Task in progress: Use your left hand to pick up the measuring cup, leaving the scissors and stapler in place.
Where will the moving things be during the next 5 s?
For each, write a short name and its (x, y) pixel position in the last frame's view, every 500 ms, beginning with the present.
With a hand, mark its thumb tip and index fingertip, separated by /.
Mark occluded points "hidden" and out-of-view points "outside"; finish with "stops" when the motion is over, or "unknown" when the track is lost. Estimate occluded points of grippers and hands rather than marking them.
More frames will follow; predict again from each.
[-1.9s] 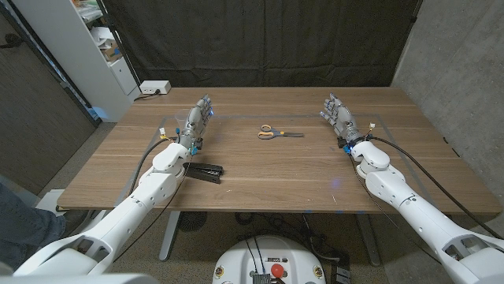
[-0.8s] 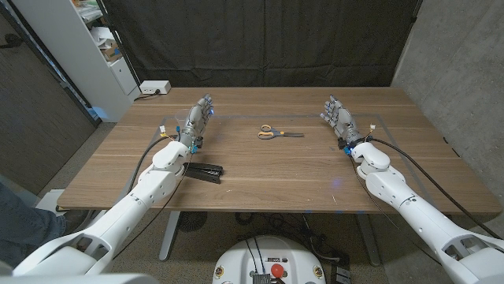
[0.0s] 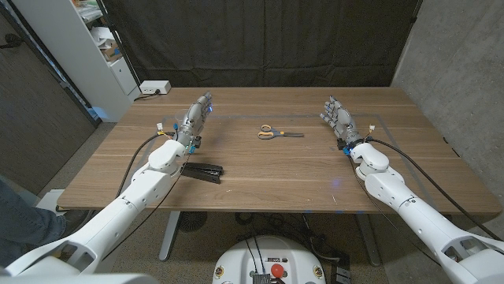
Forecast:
left robot hand: (204, 97)/(209, 92) (202, 96)/(206, 92) (198, 97)/(203, 92) (194, 97)/(200, 92) (190, 98)/(196, 93) (184, 100)/(191, 94) (179, 101)/(185, 95) (174, 102)/(180, 96) (168, 103)/(174, 97) (160, 105)/(166, 99) (152, 108)/(156, 102)
right robot hand: (336, 102)/(331, 96) (335, 102)/(330, 96) (335, 102)/(329, 96) (335, 102)/(329, 96) (335, 102)/(330, 96) (335, 102)/(329, 96) (334, 101)/(328, 96) (333, 101)/(327, 96) (331, 101)/(325, 95) (328, 100)/(322, 95) (324, 99)/(318, 94)

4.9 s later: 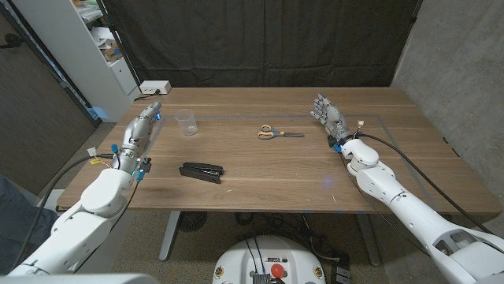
left robot hand: (153, 107)/(158, 102) (148, 109)/(149, 104) (149, 111)/(138, 107) (151, 114)/(132, 109) (151, 119)/(127, 114) (153, 122)/(125, 117) (160, 125)/(133, 118) (166, 125)/(141, 117) (173, 125)/(148, 116) (179, 126)/(155, 117) (184, 128)/(160, 118)

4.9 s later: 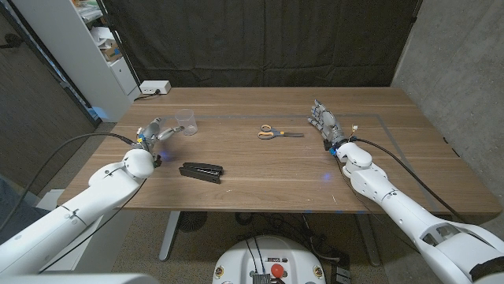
left robot hand: (184, 128)/(159, 118) (186, 129)/(163, 119) (188, 129)/(166, 118) (190, 127)/(168, 117) (192, 124)/(172, 115) (193, 123)/(174, 114) (195, 122)/(177, 113) (196, 121)/(179, 113) (196, 120)/(181, 112) stops

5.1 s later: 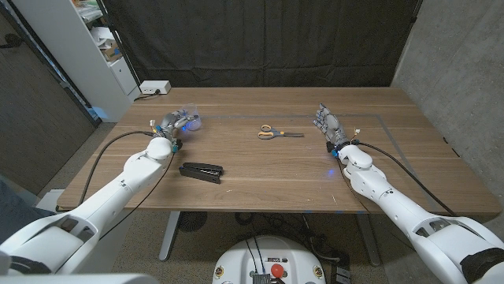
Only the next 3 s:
clear plastic measuring cup: (191, 117) (189, 115) (188, 113) (186, 112) (184, 110) (180, 106) (177, 101)
left robot hand: (195, 117)/(184, 110) (194, 115)/(182, 110) (193, 113)/(180, 108) (192, 112)/(178, 106) (190, 111)/(176, 104) (188, 107)/(172, 100) (185, 102)/(169, 95)

